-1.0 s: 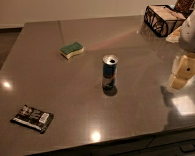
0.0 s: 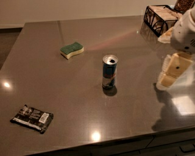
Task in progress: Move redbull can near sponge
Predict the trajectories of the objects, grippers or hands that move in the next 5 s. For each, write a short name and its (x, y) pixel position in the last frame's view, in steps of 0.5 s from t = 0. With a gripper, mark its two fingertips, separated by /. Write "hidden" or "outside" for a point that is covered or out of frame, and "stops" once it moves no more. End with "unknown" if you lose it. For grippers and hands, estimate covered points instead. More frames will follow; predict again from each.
redbull can: (109, 72) (109, 72) (109, 72) (109, 72) (109, 72) (109, 71) (108, 69) (104, 63) (93, 51) (84, 46) (78, 43)
robot gripper: (160, 88)/(159, 40) (146, 86)/(146, 42) (133, 85)/(133, 44) (122, 84)/(122, 46) (114, 84)/(114, 49) (108, 81)/(108, 51) (105, 74)/(106, 53) (99, 65)/(101, 50) (88, 53)/(90, 39) (79, 47)/(81, 34) (73, 44)/(75, 31)

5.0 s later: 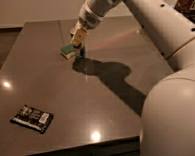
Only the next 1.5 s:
robot gripper: (73, 44)/(75, 31) (70, 44)/(73, 32) (70, 49)/(73, 30) (70, 52)/(74, 27)

